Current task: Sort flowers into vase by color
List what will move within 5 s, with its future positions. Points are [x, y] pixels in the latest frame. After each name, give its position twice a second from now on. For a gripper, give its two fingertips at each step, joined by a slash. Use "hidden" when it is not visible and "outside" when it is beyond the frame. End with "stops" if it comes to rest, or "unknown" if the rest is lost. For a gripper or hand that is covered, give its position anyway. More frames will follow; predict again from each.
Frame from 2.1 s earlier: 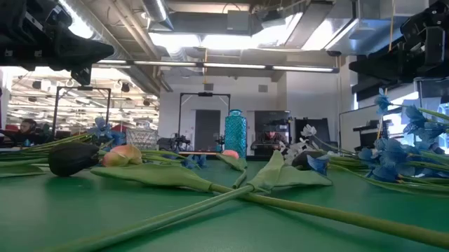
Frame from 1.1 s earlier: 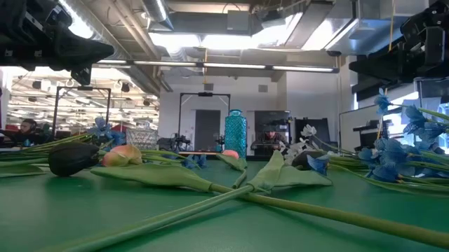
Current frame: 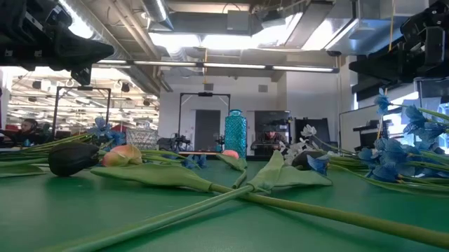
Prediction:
robot's right gripper: [351, 70]/[350, 70] [350, 70]/[350, 70] [351, 70]/[351, 70] [351, 70]/[350, 70] [351, 70]/[350, 70] [351, 70]/[350, 70] [351, 70]/[350, 70] [351, 70]/[350, 70] [350, 70]/[350, 70] [349, 67]/[349, 67] [368, 4]/[368, 4]

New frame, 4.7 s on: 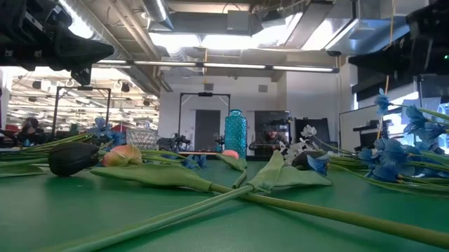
white flower bunch with long stem: [330, 148] [330, 148] [330, 148] [330, 148] [330, 148] [330, 148] [330, 148] [330, 148] [330, 149] [325, 141] [308, 99]
robot's right gripper: [350, 56]/[350, 56] outside [340, 6]/[340, 6] [320, 57]/[320, 57] [352, 88]/[352, 89] [379, 133]/[381, 133] [372, 146]/[377, 147] [368, 150]/[374, 152] [370, 154]/[375, 156] [370, 172]/[375, 171] [355, 153]/[356, 153]

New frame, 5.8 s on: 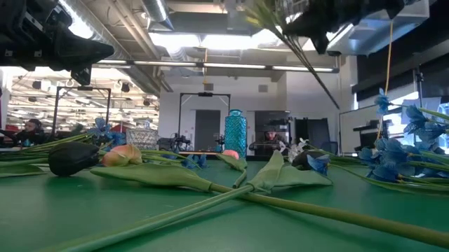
white flower bunch with long stem: [279, 32] [274, 25] [268, 18] [265, 13] [265, 13] [266, 14] hidden hidden hidden hidden [142, 53]
robot's left gripper: [112, 51]/[112, 51] [112, 42]/[112, 42] outside outside [251, 13]/[258, 1] [266, 33]/[272, 27] [239, 12]/[239, 12] [178, 30]/[179, 30] [151, 67]/[151, 67] [147, 82]/[147, 82] [144, 81]/[156, 80]
robot's right gripper: [282, 28]/[282, 28] outside outside outside outside outside outside outside/[288, 0] outside/[286, 10] [288, 1]/[287, 13] [289, 5]/[288, 16]

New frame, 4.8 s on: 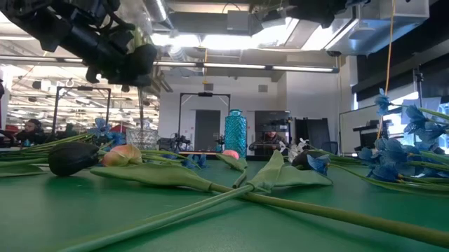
white flower bunch with long stem: [140, 48] [145, 62] [141, 60] stops
white flower bunch: [317, 155] [317, 155] [317, 155] [317, 155] [317, 155] [313, 141] [306, 55] hidden hidden [253, 6] [247, 3]
robot's left gripper: [144, 85]/[151, 84] [134, 75]/[148, 74] [95, 94]/[109, 93] [95, 70]/[101, 59] [93, 12]/outside [107, 24]/[108, 5] [130, 31]/[137, 16] outside outside outside outside
robot's right gripper: [289, 2]/[287, 14] [288, 9]/[289, 19] [299, 48]/[303, 51] [329, 116]/[338, 114] [333, 161]/[342, 157] [329, 154]/[330, 154] [300, 56]/[300, 56] outside outside outside outside

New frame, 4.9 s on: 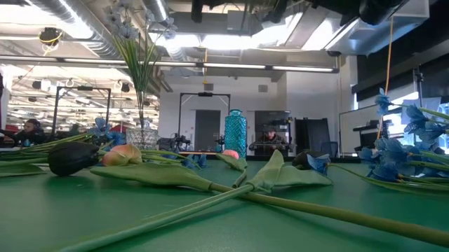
white flower bunch with long stem: [140, 60] [140, 60] [140, 60] [140, 60] [140, 60] [140, 60] [142, 60] [148, 61] [151, 61] [155, 63] [154, 62]
white flower bunch: [247, 3] hidden hidden hidden [123, 17] [130, 36] [137, 49] [144, 58] [152, 71] [161, 77] [154, 77]
robot's left gripper: outside outside outside outside [124, 8]/[124, 8] [133, 52]/[133, 52] [141, 60]/[141, 60] [148, 70]/[148, 70] [154, 87]/[154, 87] [156, 107]/[157, 106] [147, 107]/[153, 107]
robot's right gripper: outside outside outside outside outside/[267, 10] outside/[264, 11] outside/[264, 10] outside/[264, 10] outside/[261, 18] stops

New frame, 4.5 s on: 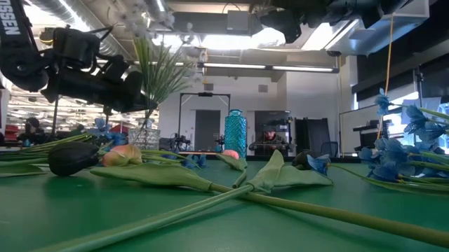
blue flower bunch: [104, 146] [104, 146] [104, 146] [104, 146] [104, 146] [104, 146] [104, 146] [104, 146] [104, 146] [120, 118] [118, 44]
robot's left gripper: [156, 107]/[157, 106] [147, 107]/[153, 107] [136, 109]/[146, 110] [132, 80]/[141, 77] [116, 54]/[116, 41] [94, 51]/[89, 31] [3, 124]/outside outside outside [16, 144]/[16, 145] [114, 29]/[114, 29]
robot's right gripper: [271, 1]/[260, 19] [271, 1]/[261, 19] [271, 1]/[261, 19] [271, 1]/[261, 19] [272, 2]/[261, 20] [272, 2]/[261, 21] [272, 4]/[262, 23] [274, 9]/[263, 28] [276, 15]/[265, 33] [280, 12]/[269, 30] outside

